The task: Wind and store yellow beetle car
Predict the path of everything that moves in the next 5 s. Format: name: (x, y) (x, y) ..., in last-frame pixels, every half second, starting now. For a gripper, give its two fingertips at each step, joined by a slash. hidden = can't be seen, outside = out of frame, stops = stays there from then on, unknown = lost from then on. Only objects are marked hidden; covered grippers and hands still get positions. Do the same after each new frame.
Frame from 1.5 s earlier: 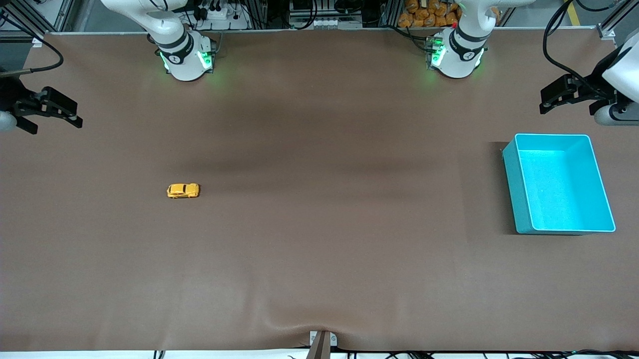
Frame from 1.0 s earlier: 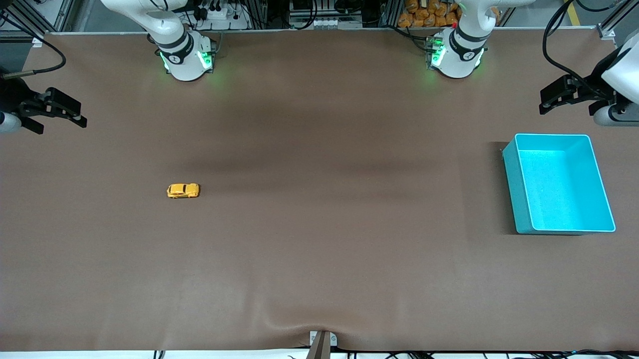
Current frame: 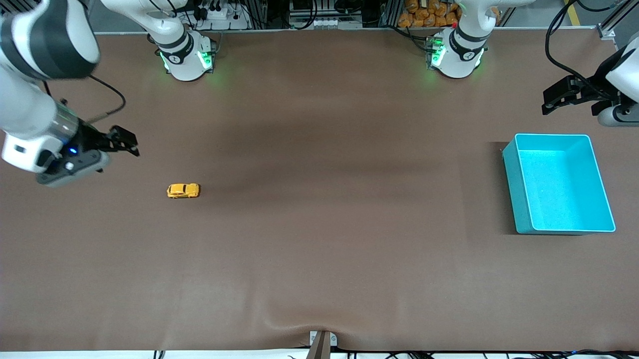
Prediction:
robot's right gripper: (102, 168)/(136, 153) (134, 194)/(156, 169) (159, 201)/(169, 175) (175, 200)/(179, 176) (180, 201)/(183, 180) (181, 200)/(184, 182) stops

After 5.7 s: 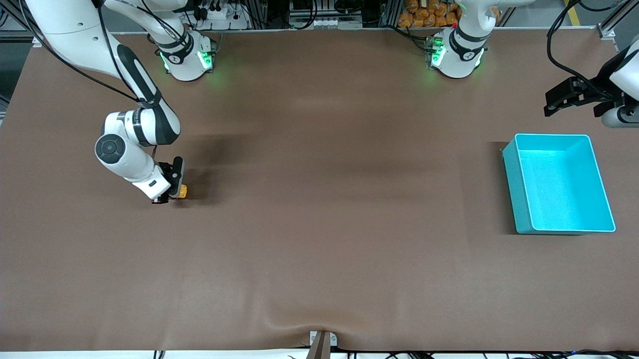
yellow beetle toy car: (172, 191) (168, 191) (163, 192) (159, 192) (154, 193) (149, 193) (142, 194) (161, 193) (201, 190) (242, 188) (282, 185)
robot's right gripper: (170, 198)/(172, 186) (166, 198)/(169, 186) (163, 198)/(165, 187) (159, 198)/(161, 187) (154, 199)/(156, 187) (148, 199)/(150, 188) (141, 200)/(143, 188) (134, 200)/(136, 188) (131, 200)/(134, 189) (132, 203)/(135, 187) (130, 206)/(135, 182)

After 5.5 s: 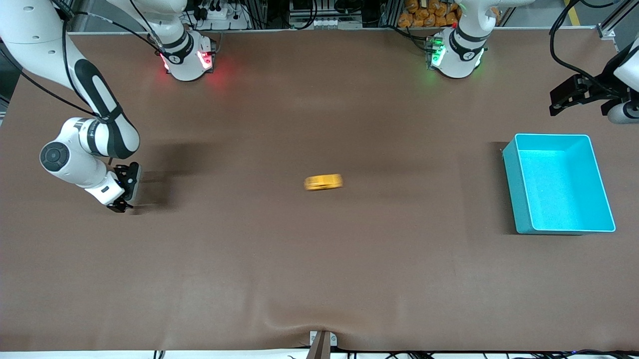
yellow beetle toy car: (323, 182) (388, 174) (426, 169) (465, 163) (485, 160) stops
robot's left gripper: (554, 112)/(601, 111) (555, 113)/(602, 110) (550, 115)/(596, 111) (522, 139)/(557, 125) (498, 166)/(521, 145) (497, 174)/(509, 149) (493, 176)/(498, 150) (491, 176)/(493, 151) stops
robot's right gripper: (129, 207)/(134, 183) (130, 205)/(136, 181) (130, 205)/(136, 181) (133, 196)/(143, 172) (133, 195)/(143, 172) (130, 194)/(141, 171) (130, 194)/(141, 171) (108, 200)/(121, 176) (103, 198)/(118, 175) (103, 198)/(118, 175) (78, 199)/(96, 174)

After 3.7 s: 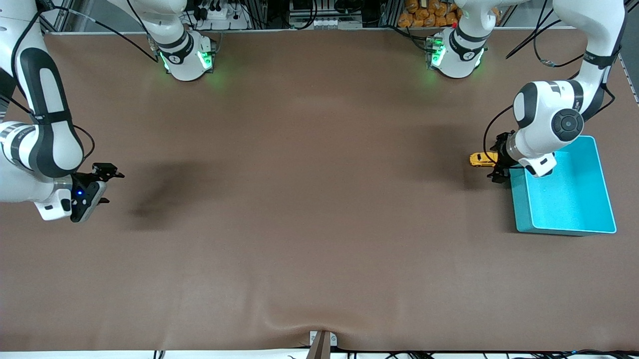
yellow beetle toy car: (485, 160) (485, 160) (485, 160) (485, 160) (485, 161) (486, 165) (500, 169) (542, 166) (562, 169) (566, 173) (562, 176)
robot's left gripper: (490, 176)/(492, 151) (486, 176)/(487, 152) (485, 175)/(486, 151) (488, 173)/(489, 150) (486, 167)/(487, 156) (487, 171)/(488, 159) (502, 177)/(504, 164) (541, 173)/(549, 161) (566, 169)/(579, 162) (551, 179)/(565, 176) (558, 180)/(572, 177)
robot's right gripper: (108, 200)/(121, 176) (103, 198)/(118, 175) (103, 198)/(118, 175) (78, 199)/(96, 174) (72, 200)/(91, 174) (58, 199)/(79, 171) (67, 193)/(92, 166) (77, 175)/(108, 156) (79, 162)/(112, 149) (87, 138)/(120, 129) (74, 145)/(108, 137)

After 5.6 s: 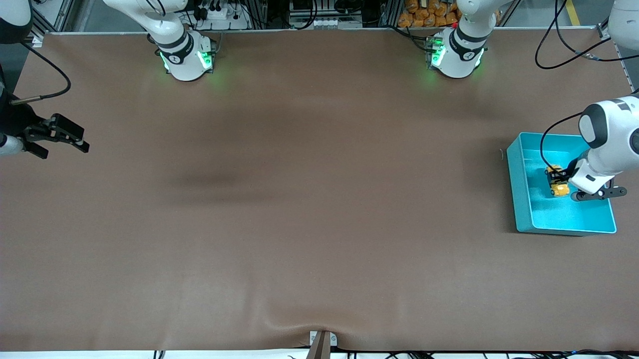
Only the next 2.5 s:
robot's left gripper: (551, 182)/(565, 181) (546, 185)/(560, 183) (551, 193)/(580, 189) (581, 194)/(618, 190) (599, 166)/outside (565, 130)/(613, 131)
robot's right gripper: (48, 155)/(86, 149) (43, 156)/(82, 152) (39, 154)/(79, 152) (34, 145)/(75, 143) stops

